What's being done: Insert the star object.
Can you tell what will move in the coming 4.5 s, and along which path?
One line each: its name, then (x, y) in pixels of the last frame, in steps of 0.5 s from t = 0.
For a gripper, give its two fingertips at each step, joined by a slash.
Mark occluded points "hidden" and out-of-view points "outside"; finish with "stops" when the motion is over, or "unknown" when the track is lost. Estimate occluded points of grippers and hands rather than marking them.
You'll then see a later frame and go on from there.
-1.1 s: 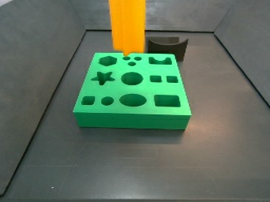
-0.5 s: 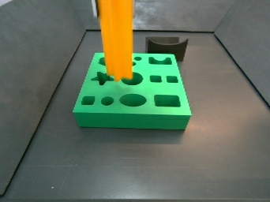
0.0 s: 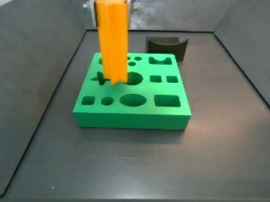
orange star peg: (113, 42) (105, 47) (103, 46) (103, 46) (102, 45) (102, 44) (99, 45) (99, 46) (101, 54) (102, 64)
gripper: (122, 26)/(101, 25) (113, 33)/(94, 33) (111, 33)/(92, 33) (109, 32)/(90, 32) (109, 31)/(89, 32) (108, 29)/(89, 31) (105, 29)/(87, 32) (105, 31)/(85, 33) (108, 41)/(90, 42) (109, 54)/(91, 55)

